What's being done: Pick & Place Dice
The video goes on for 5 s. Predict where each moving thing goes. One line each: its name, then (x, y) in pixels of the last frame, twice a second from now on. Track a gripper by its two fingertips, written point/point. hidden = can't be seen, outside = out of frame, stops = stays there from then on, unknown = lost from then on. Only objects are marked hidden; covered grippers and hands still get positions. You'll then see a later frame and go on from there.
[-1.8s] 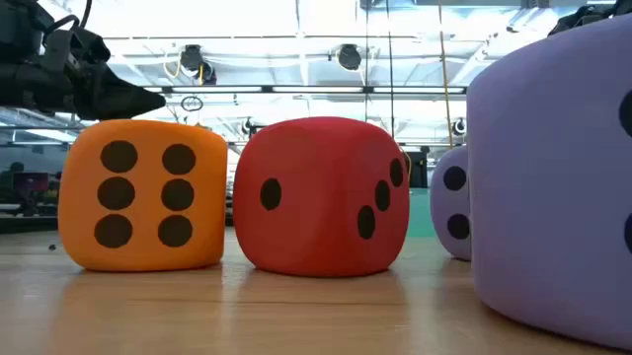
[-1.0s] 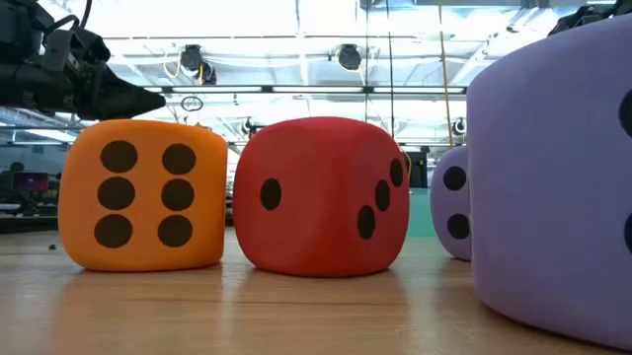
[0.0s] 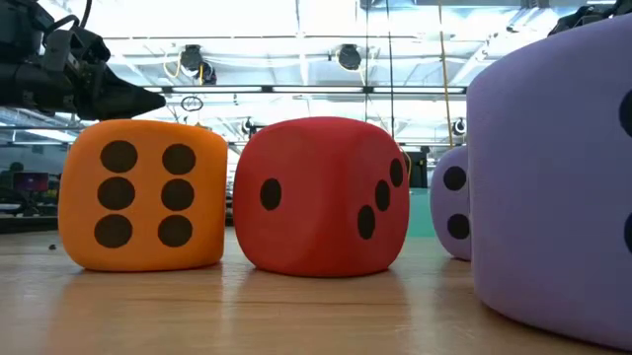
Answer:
robot's left gripper: (166, 103)/(164, 101) (166, 93)/(165, 90) (167, 105)/(166, 103) (167, 101)/(167, 100) (168, 110)/(168, 109) (160, 90)/(160, 89) (154, 113)/(154, 111) (158, 100)/(158, 98) (159, 97)/(159, 94) (158, 102)/(158, 100) (157, 104)/(157, 102)
robot's right gripper: (486, 96)/(486, 96) (487, 80)/(487, 80) (486, 80)/(486, 80) (475, 100)/(475, 100) (454, 53)/(454, 55) (498, 34)/(496, 37) outside/(555, 27) outside outside outside outside

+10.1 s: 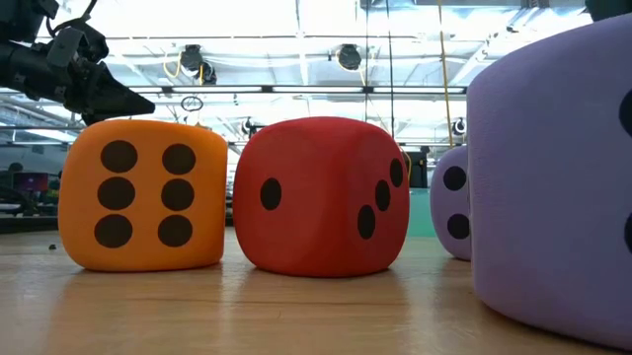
purple die: (489, 202) (489, 202) (489, 202) (489, 202) (489, 202) (489, 202) (489, 202) (489, 202) (489, 202) (478, 197) (463, 193)
robot's right gripper: outside outside outside outside outside outside outside outside outside outside (628, 38)/(572, 114)

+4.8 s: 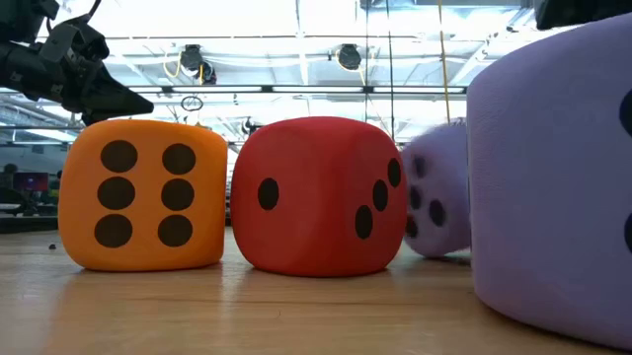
green die: hidden hidden (411, 117) (394, 161) (393, 173) (397, 170) (394, 170) (382, 168) (376, 161) hidden hidden
purple die: (461, 190) (465, 196) (468, 201) stops
robot's left gripper: (154, 110)/(153, 108) (154, 111)/(154, 108) (154, 111)/(154, 109) (156, 111)/(156, 109) (160, 95)/(160, 93) (161, 88)/(161, 86) (170, 99)/(170, 97) (230, 105)/(230, 105) (301, 110)/(301, 110) (345, 121)/(345, 121) (351, 116)/(351, 116)
robot's right gripper: outside/(601, 131) (476, 36)/(463, 82) (413, 109)/(415, 116) (401, 169)/(391, 166) (397, 166)/(388, 165) (400, 151)/(390, 160) (401, 153)/(391, 161) (387, 156)/(380, 161) (380, 145)/(365, 152) (370, 139)/(357, 146) (363, 142)/(358, 146)

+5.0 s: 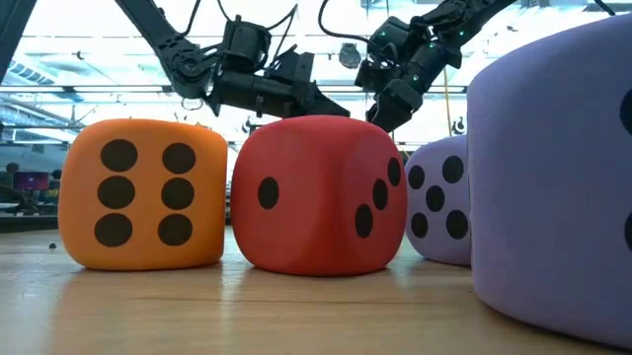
robot's left gripper: (351, 116)/(351, 116) (366, 145)/(366, 145) (364, 149)/(364, 149) (375, 128)/(375, 128) (376, 140)/(376, 140) (372, 166)/(372, 166) (358, 109)/(358, 109) (289, 133)/(289, 133) (268, 167)/(268, 167) (270, 167)/(270, 167) (263, 176)/(264, 176)
robot's right gripper: (363, 142)/(358, 146) (377, 153)/(372, 157) (377, 154)/(374, 158) (375, 172)/(371, 172) (362, 155)/(359, 159) (361, 148)/(358, 152) (371, 154)/(371, 154) (391, 155)/(394, 151) (395, 180)/(395, 180) (373, 197)/(373, 197) (356, 186)/(356, 186)

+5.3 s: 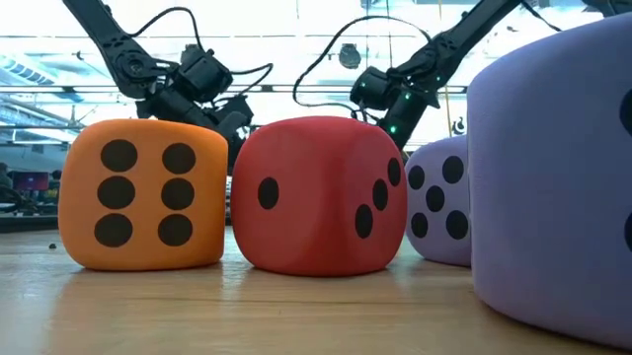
robot's left gripper: (267, 184)/(267, 184) (281, 203)/(281, 203) (288, 204)/(288, 204) (274, 173)/(274, 173) (239, 97)/(239, 97) (228, 90)/(228, 90) (228, 90)/(228, 90) (227, 96)/(227, 95) stops
robot's right gripper: (358, 198)/(358, 197) (348, 213)/(349, 213) (336, 204)/(336, 204) (356, 175)/(356, 175) (392, 71)/(392, 71) (434, 98)/(434, 98) (440, 78)/(435, 87) (470, 52)/(419, 96) (485, 28)/(418, 86) (510, 99)/(433, 133) (521, 127)/(435, 153)

